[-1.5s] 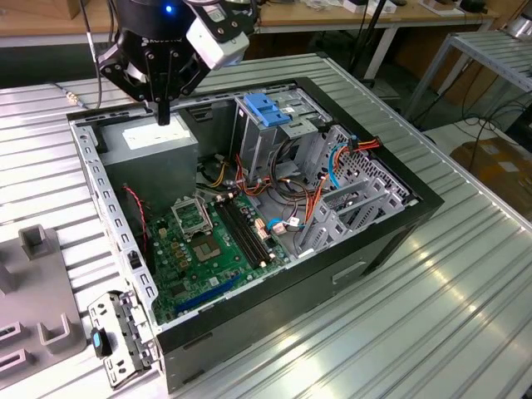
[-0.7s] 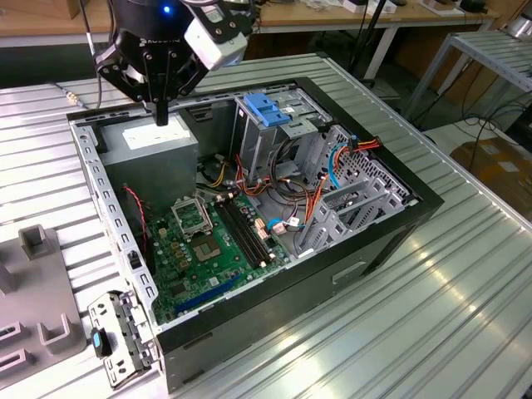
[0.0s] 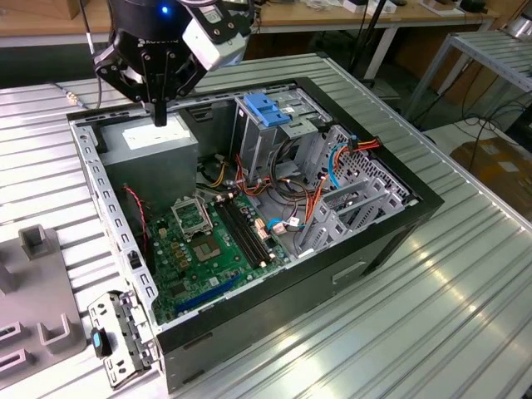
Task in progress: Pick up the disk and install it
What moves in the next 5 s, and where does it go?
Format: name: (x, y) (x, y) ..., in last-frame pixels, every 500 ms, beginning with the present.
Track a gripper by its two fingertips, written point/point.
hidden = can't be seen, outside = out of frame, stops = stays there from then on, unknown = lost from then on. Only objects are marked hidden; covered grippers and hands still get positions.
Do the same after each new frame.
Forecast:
gripper: (163, 125)/(163, 125) (162, 125)/(162, 125) (161, 126)/(161, 126) (160, 126)/(159, 126) (159, 126)/(158, 126) (158, 127)/(157, 127) (157, 127)/(156, 127) (155, 128)/(155, 128) stops

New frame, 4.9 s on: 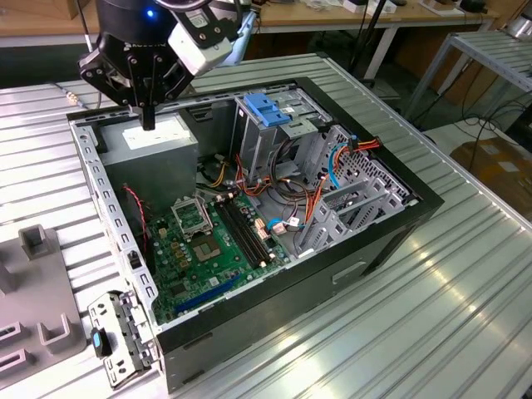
gripper: (152, 129)/(152, 129) (151, 130)/(150, 130) (149, 130)/(149, 130) (147, 131)/(147, 131) (147, 132)/(146, 132) (146, 132)/(145, 132) (145, 133)/(144, 133) (143, 133)/(143, 133) stops

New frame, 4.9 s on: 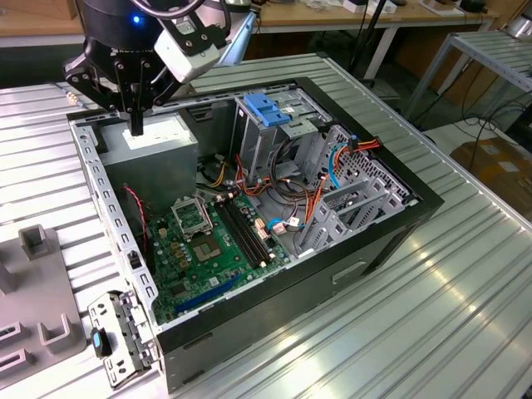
gripper: (140, 135)/(140, 135) (139, 135)/(139, 135) (138, 135)/(138, 135) (137, 136)/(137, 136) (134, 136)/(134, 137) (129, 138)/(129, 138) (121, 140)/(121, 140) (115, 142)/(114, 142) (107, 144)/(107, 145) (102, 146)/(101, 146) (94, 148)/(94, 148)

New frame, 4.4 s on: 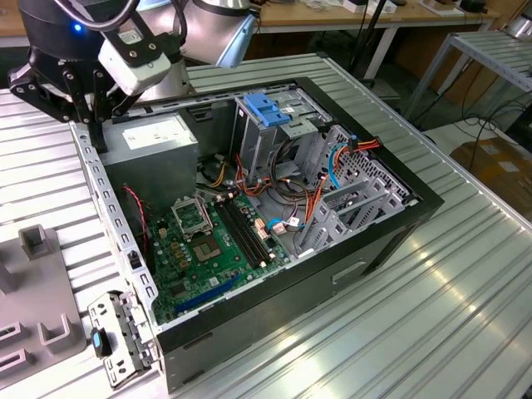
gripper: (103, 146)/(102, 146) (96, 148)/(96, 148) (90, 149)/(90, 150) (85, 151)/(85, 151) (80, 152)/(80, 152) (73, 154)/(72, 154) (67, 156)/(67, 156) (61, 157)/(61, 157) (56, 159)/(56, 159) (52, 160)/(51, 160) (51, 160)/(51, 160)

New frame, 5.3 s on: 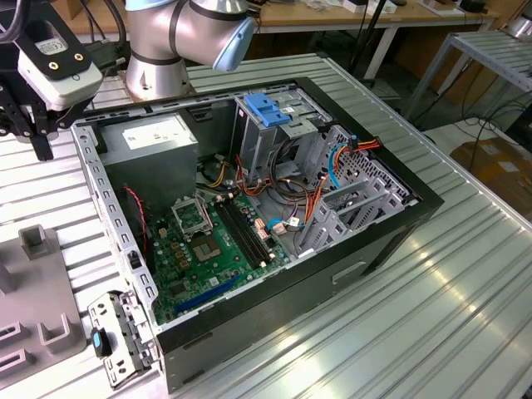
gripper: (51, 160)/(51, 160) (51, 160)/(51, 160) (48, 161)/(48, 161) (44, 162)/(44, 162) (40, 163)/(40, 163) (35, 164)/(35, 164) (31, 165)/(30, 165) (26, 166)/(25, 166) (21, 168)/(20, 168) (17, 168)/(16, 168) (14, 169)/(13, 169)

